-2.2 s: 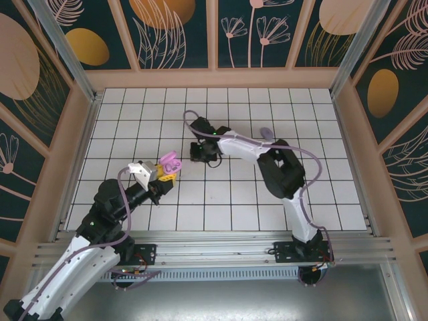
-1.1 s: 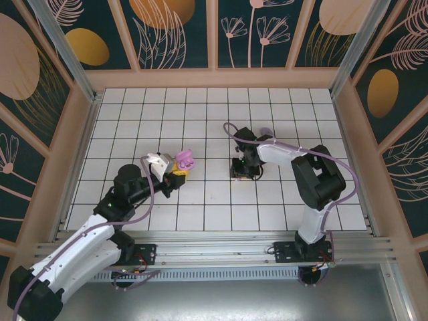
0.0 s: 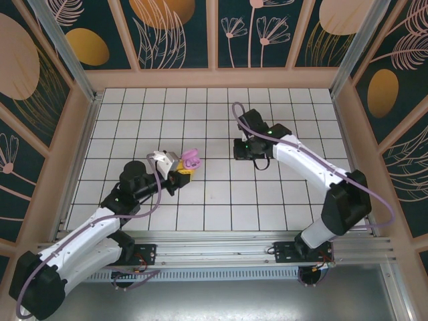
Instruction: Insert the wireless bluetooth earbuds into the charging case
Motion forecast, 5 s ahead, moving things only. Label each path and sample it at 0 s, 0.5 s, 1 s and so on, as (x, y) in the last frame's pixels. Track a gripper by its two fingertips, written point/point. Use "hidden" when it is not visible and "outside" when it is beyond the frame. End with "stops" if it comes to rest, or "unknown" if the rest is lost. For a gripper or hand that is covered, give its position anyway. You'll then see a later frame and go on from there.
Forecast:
robot's right gripper: (238, 154)/(241, 154) (218, 149)/(219, 148) (206, 154)/(207, 153) (204, 158)/(205, 156) (202, 159)/(205, 157) stops

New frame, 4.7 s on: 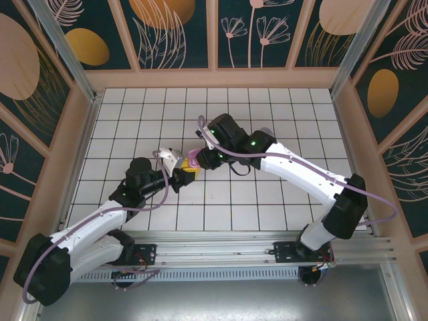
pink charging case: (195, 159) (195, 158) (197, 159) (203, 160) (209, 158) (209, 156) (208, 154) (212, 148) (215, 164) (216, 188) (217, 192)
robot's left gripper: (194, 163)/(198, 168) (194, 163)/(198, 168) (195, 164)/(198, 168) (204, 163)/(206, 169) (208, 159)/(209, 165) (208, 157)/(210, 163) (207, 154)/(209, 160) (204, 152)/(208, 161) (174, 151)/(189, 166) (173, 157)/(188, 169) (169, 155)/(186, 167)
robot's right gripper: (200, 159)/(205, 156) (200, 159)/(204, 156) (203, 154)/(210, 150) (213, 135)/(219, 132) (210, 141)/(216, 139) (219, 148)/(228, 145) (211, 151)/(218, 152) (210, 150)/(213, 151) (222, 160)/(225, 162) (217, 186)/(221, 187) (219, 185)/(230, 188)

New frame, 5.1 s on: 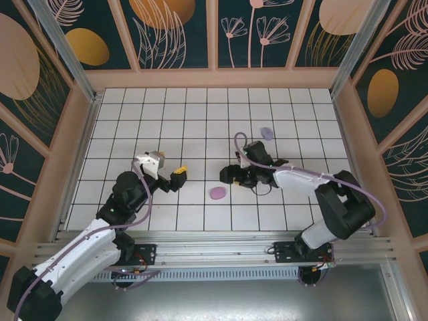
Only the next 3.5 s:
robot's left gripper: (164, 154)/(185, 166) (127, 144)/(152, 143) (115, 141)/(139, 138) (114, 150)/(138, 146) (116, 147)/(140, 144) stops
robot's right gripper: (221, 179)/(234, 182) (253, 138)/(276, 139) (287, 138)/(310, 143) (294, 131)/(317, 136) (291, 130)/(314, 133) (294, 129)/(317, 132) (290, 145)/(312, 149) (288, 145)/(310, 148)

